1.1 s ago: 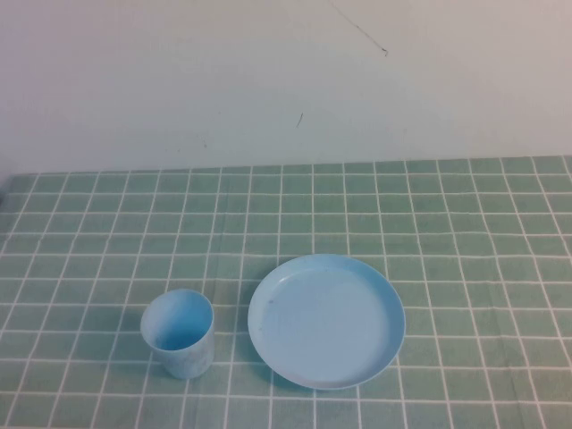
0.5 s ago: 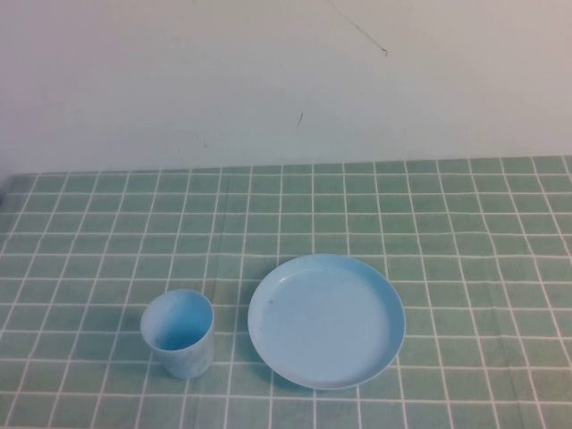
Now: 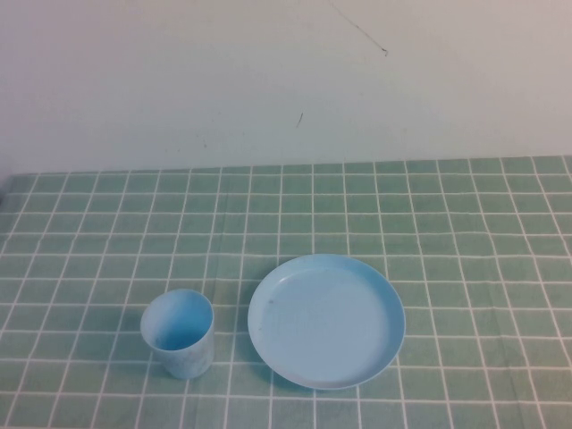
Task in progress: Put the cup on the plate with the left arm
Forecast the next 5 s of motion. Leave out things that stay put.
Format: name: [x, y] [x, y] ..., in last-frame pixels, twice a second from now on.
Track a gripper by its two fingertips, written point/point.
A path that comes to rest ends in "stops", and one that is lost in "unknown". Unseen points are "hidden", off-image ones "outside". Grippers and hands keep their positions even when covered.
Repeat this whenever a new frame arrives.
light blue cup: [178, 333] [178, 333] [178, 333] [178, 333] [178, 333] [178, 333] [178, 333] [178, 333] [177, 333] [175, 333] [232, 273]
robot's left gripper: outside outside outside outside outside outside [107, 224]/[107, 224] [116, 245]/[117, 246] [117, 291]/[154, 297] [147, 321]/[151, 322] [219, 223]/[219, 223]

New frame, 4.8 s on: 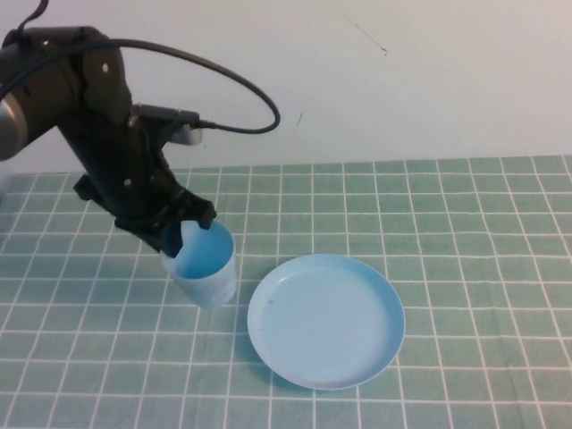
light blue cup: [200, 264] [281, 287] [290, 298] stops
robot's left gripper: [171, 250]/[172, 251] [281, 245]/[282, 246] [270, 262]/[289, 271] [240, 124]/[242, 125] outside outside outside outside outside outside outside

